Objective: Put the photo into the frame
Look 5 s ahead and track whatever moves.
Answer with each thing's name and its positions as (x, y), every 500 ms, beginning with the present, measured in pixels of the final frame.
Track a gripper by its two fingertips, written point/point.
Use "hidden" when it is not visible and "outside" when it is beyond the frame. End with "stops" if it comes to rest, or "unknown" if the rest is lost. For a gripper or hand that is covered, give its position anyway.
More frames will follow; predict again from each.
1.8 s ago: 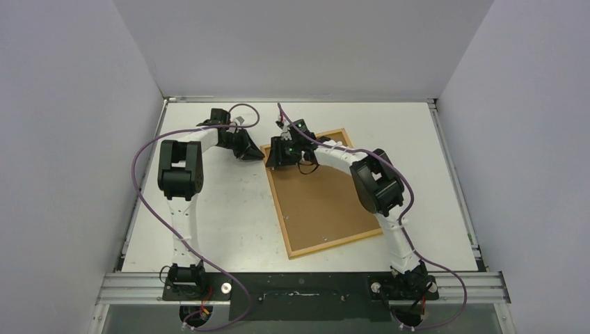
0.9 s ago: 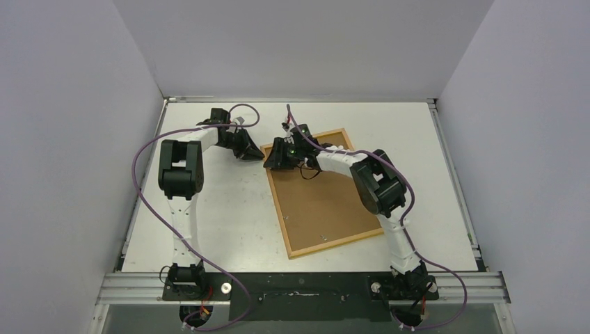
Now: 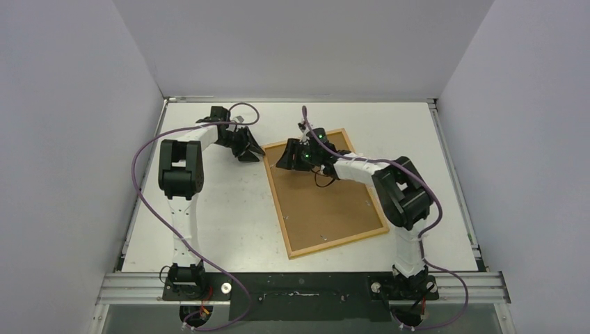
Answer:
wooden picture frame: (322, 190) (322, 190) (322, 190) (321, 189) (312, 182) (303, 175) stops
robot's left gripper: (259, 160)/(265, 154) (250, 173)/(260, 166) (264, 190)/(274, 184) (269, 190)/(278, 184) (267, 180)/(274, 174) (257, 160)/(265, 155) (246, 177)/(257, 168) (251, 193)/(258, 188) (253, 196)/(257, 193) stops
robot's right gripper: (278, 165)/(288, 165) (357, 143)/(375, 151) (369, 176)/(390, 187) (360, 187)/(379, 198) (348, 193)/(368, 202) (329, 191)/(350, 196) (326, 178)/(347, 181) (285, 202)/(297, 199) (279, 210)/(287, 208) (280, 214)/(287, 212) (281, 216)/(287, 214)

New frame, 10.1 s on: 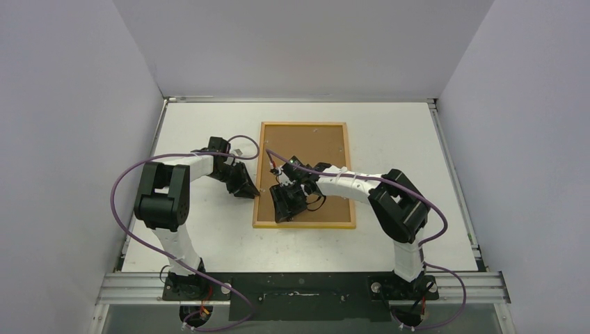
robot's left gripper: (256, 196)/(259, 194) (256, 196)/(259, 194) (257, 197)/(260, 194) (253, 195)/(263, 188) (248, 187)/(259, 179) (243, 185)/(255, 177) (247, 192)/(257, 185) (247, 195)/(257, 188) (247, 195)/(252, 191) stops
robot's right gripper: (277, 221)/(287, 218) (277, 222)/(287, 219) (282, 224)/(292, 220) (291, 195)/(309, 191) (348, 194)/(370, 199) (340, 206)/(361, 212) (326, 206)/(346, 212) (325, 191)/(343, 193) (317, 196)/(330, 196) (317, 195)/(330, 195) (322, 193)/(335, 193)

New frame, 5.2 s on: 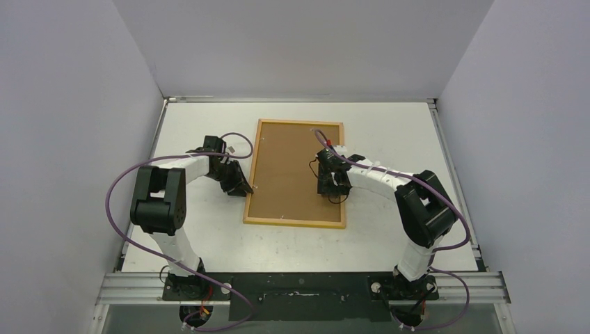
wooden picture frame: (298, 172) (298, 172) (300, 173) (300, 173) (300, 173) (301, 173) (298, 188) (298, 197) stops
robot's left gripper: (248, 195)/(252, 192) (248, 195)/(253, 192) (249, 195)/(254, 192) (244, 183)/(256, 175) (247, 172)/(257, 165) (254, 175)/(260, 170) (250, 191)/(256, 187) (243, 197)/(257, 190) (242, 189)/(254, 183) (246, 190)/(253, 186) (248, 189)/(253, 187)
robot's right gripper: (324, 192)/(337, 193) (324, 193)/(338, 194) (325, 193)/(338, 195) (325, 173)/(339, 176) (333, 167)/(353, 172) (328, 177)/(347, 180) (326, 194)/(345, 195) (325, 178)/(347, 179) (313, 167)/(328, 167) (315, 168)/(329, 169) (319, 165)/(332, 166)

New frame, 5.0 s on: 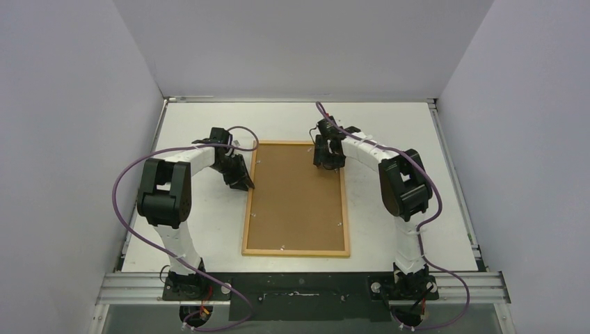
robot's left gripper: (248, 189)/(253, 187) (249, 189)/(253, 187) (249, 189)/(253, 187) (249, 189)/(253, 187) (249, 189)/(253, 187) (249, 189)/(253, 187) (249, 189)/(253, 187) (249, 189)/(254, 187) (246, 173)/(255, 168) stops
robot's right gripper: (319, 165)/(333, 166) (321, 165)/(334, 166) (320, 165)/(334, 166) (318, 166)/(331, 167) (320, 167)/(333, 168) (323, 166)/(336, 168) (326, 167)/(339, 169) (324, 166)/(337, 168) (317, 156)/(330, 159) (303, 146)/(316, 150) (301, 149)/(313, 153)

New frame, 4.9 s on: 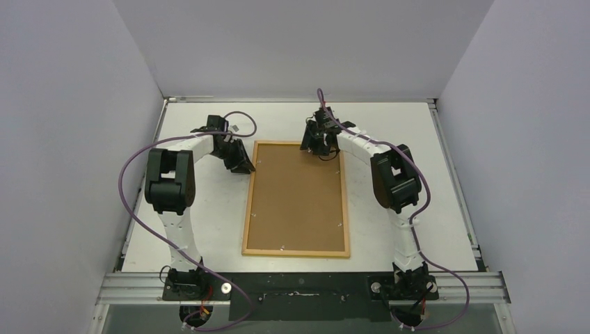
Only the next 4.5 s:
robot's left gripper: (250, 172)/(254, 170) (251, 172)/(254, 170) (251, 172)/(254, 170) (251, 172)/(254, 170) (251, 172)/(254, 170) (244, 170)/(250, 167) (214, 164)/(221, 159) (202, 184)/(208, 178) stops
robot's right gripper: (301, 149)/(313, 152) (299, 147)/(310, 151) (297, 143)/(307, 147) (299, 142)/(309, 146) (299, 143)/(310, 146) (309, 132)/(322, 136) (267, 162)/(282, 160) (244, 189)/(261, 182) (247, 194)/(261, 187) (249, 194)/(260, 189)

